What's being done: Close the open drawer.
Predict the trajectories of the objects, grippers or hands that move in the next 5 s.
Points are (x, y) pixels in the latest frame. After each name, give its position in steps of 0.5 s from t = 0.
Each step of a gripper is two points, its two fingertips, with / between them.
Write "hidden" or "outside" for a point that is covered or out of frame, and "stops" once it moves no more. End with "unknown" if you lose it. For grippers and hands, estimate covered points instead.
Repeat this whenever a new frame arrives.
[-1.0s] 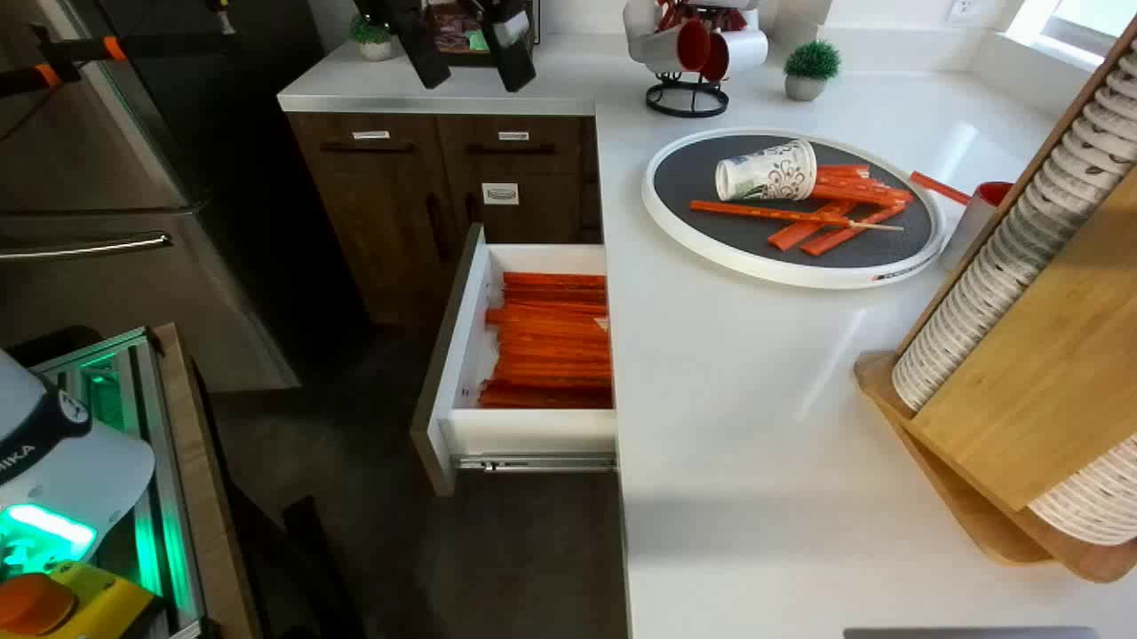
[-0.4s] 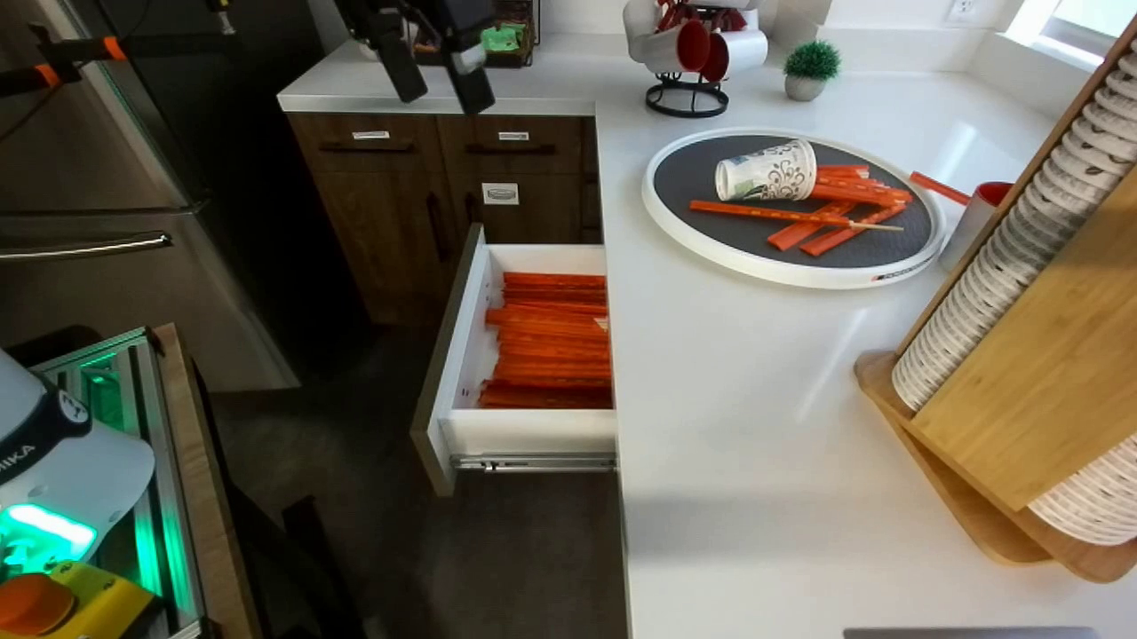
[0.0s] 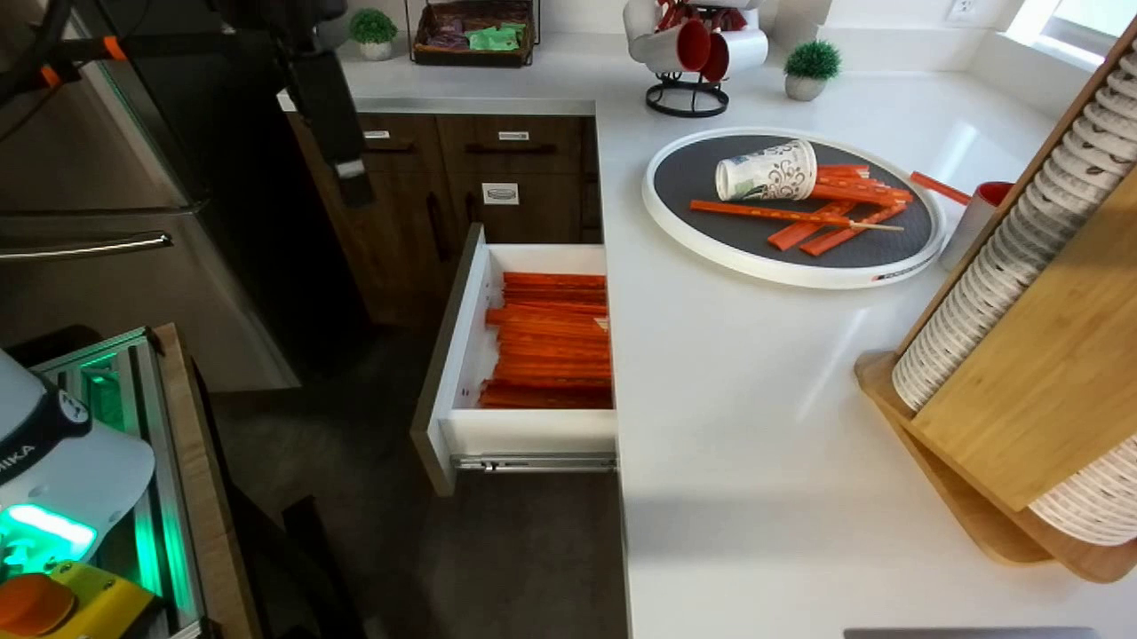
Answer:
white drawer with brown front: (526, 351) (526, 351) (526, 351) (526, 351) (526, 351) (526, 351) (526, 351) (528, 351) (545, 351) (575, 351) (592, 351)
gripper: (364, 203)/(342, 167) (298, 285)/(289, 229) (319, 279)/(318, 225) (371, 286)/(383, 254) (391, 300)/(393, 297) (403, 319)/(403, 318) (421, 323)/(422, 323) (440, 324)/(440, 324) (451, 323)/(452, 323) (492, 323)/(492, 323) (500, 324)/(500, 324)

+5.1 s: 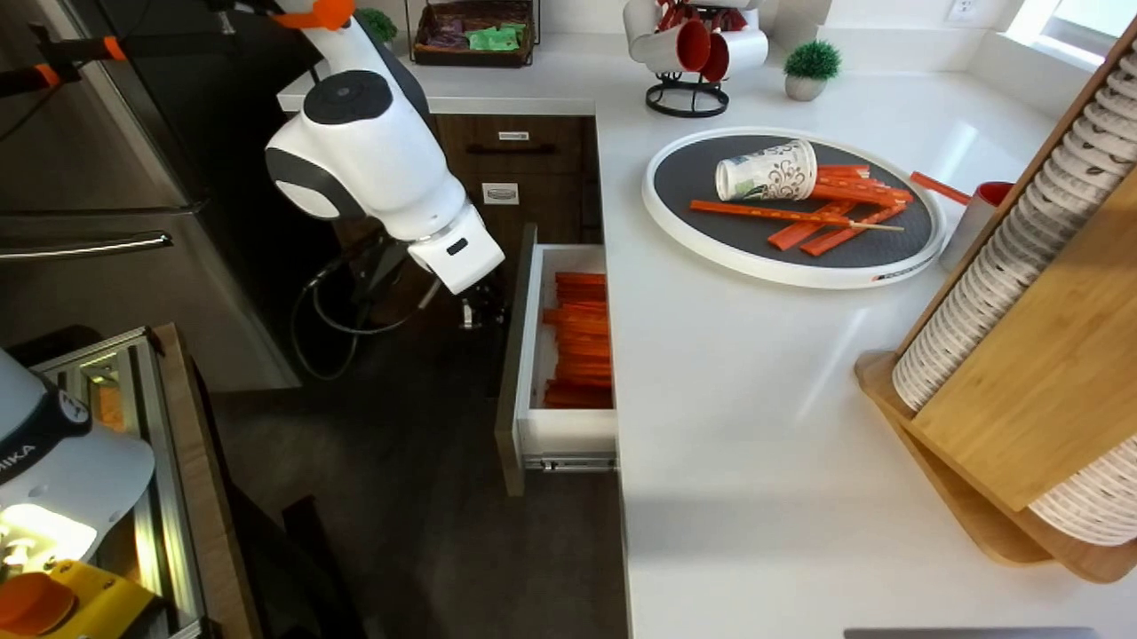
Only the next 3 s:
white drawer with brown front: (595, 351) (648, 351) hidden hidden hidden hidden hidden
gripper: (507, 323)/(507, 323) (559, 303)/(559, 302) (600, 315)/(600, 315) (577, 341)/(577, 340) (556, 301)/(556, 300) (504, 308)/(499, 285) (470, 208)/(451, 170)

